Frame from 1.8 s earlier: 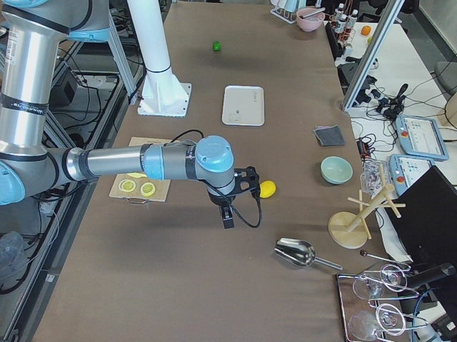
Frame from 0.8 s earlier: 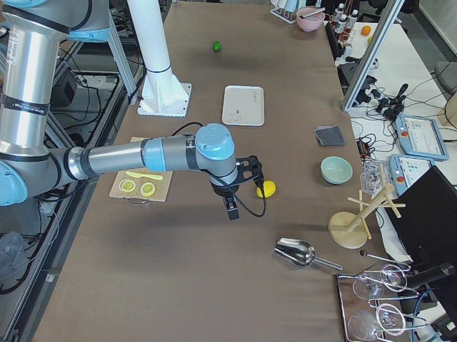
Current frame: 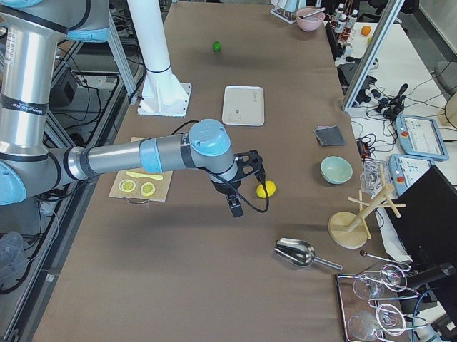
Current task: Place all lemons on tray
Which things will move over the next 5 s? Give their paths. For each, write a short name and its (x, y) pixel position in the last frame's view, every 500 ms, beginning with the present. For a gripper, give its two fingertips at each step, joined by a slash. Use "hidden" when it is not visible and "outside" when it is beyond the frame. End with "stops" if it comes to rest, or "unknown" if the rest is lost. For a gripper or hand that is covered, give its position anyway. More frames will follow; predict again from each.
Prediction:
green lime: (216, 46) (216, 46) (216, 46) (216, 46) (216, 46) (216, 46) (216, 46) (216, 46) (222, 51) (230, 57) (243, 69)
robot's left gripper: outside outside/(257, 4) (253, 18)/(246, 22) (238, 32)/(231, 36) (226, 39)/(217, 40) (221, 44)/(211, 44) (220, 49)/(210, 49) (218, 50)/(211, 50) (220, 53)/(214, 53) (229, 62)/(225, 61) (243, 73)/(239, 73)

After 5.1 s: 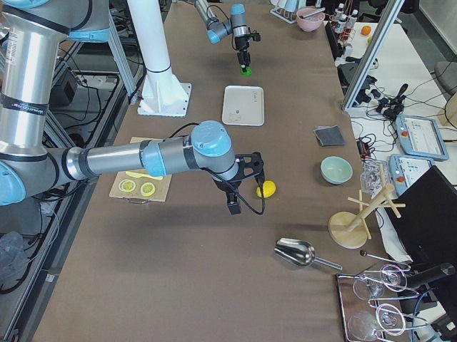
green lime: (246, 71) (255, 85) (256, 90) (257, 93) (257, 94) (257, 94) (257, 94) (257, 94) (257, 94) hidden hidden
yellow lemon: (266, 189) (266, 189) (266, 189) (266, 189) (266, 189) (266, 189) (266, 189) (266, 189) (266, 189) (264, 171) (262, 146)
robot's left gripper: (246, 76)/(243, 76) (255, 90)/(252, 92) (253, 91)/(250, 94) (261, 74)/(258, 76) (274, 36)/(270, 41) (275, 2)/(268, 8) outside/(263, 2) stops
robot's right gripper: (235, 185)/(239, 209) (235, 185)/(239, 209) (236, 185)/(239, 209) (238, 183)/(242, 207) (238, 182)/(242, 207) (243, 175)/(248, 197) (258, 164)/(268, 182) (259, 173)/(271, 188) (258, 183)/(270, 197) (261, 181)/(270, 192) (265, 155)/(270, 165)

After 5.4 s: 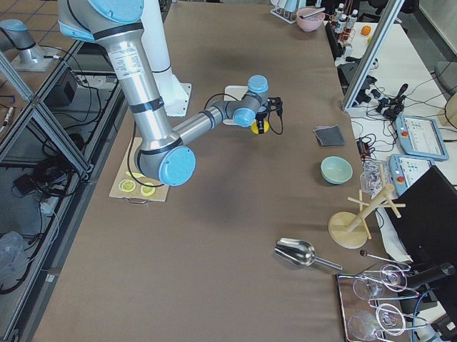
yellow lemon: (260, 127) (256, 118) (253, 113) (254, 113) hidden hidden hidden (254, 113) stops
robot's left gripper: outside/(263, 2) outside/(263, 2) outside/(263, 2) outside/(263, 3) (260, 2)/(254, 7) outside/(247, 3) outside stops
robot's right gripper: (260, 124)/(261, 134) (252, 108)/(251, 117) (254, 104)/(253, 116) (265, 105)/(267, 117) (276, 121)/(282, 136) (272, 160)/(281, 178) (246, 201)/(251, 222) (235, 209)/(240, 233) (224, 222)/(228, 246) (224, 214)/(228, 239) (225, 210)/(229, 235)

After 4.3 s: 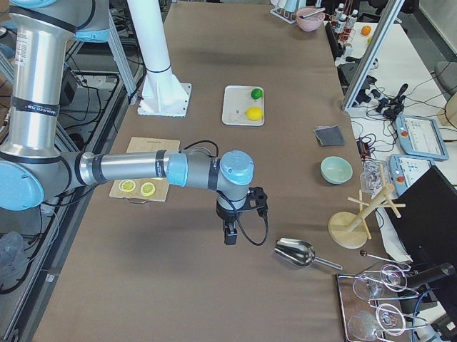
robot's right gripper: (224, 217)/(228, 241) (224, 213)/(228, 237) (225, 208)/(229, 232) (226, 207)/(230, 231) stops

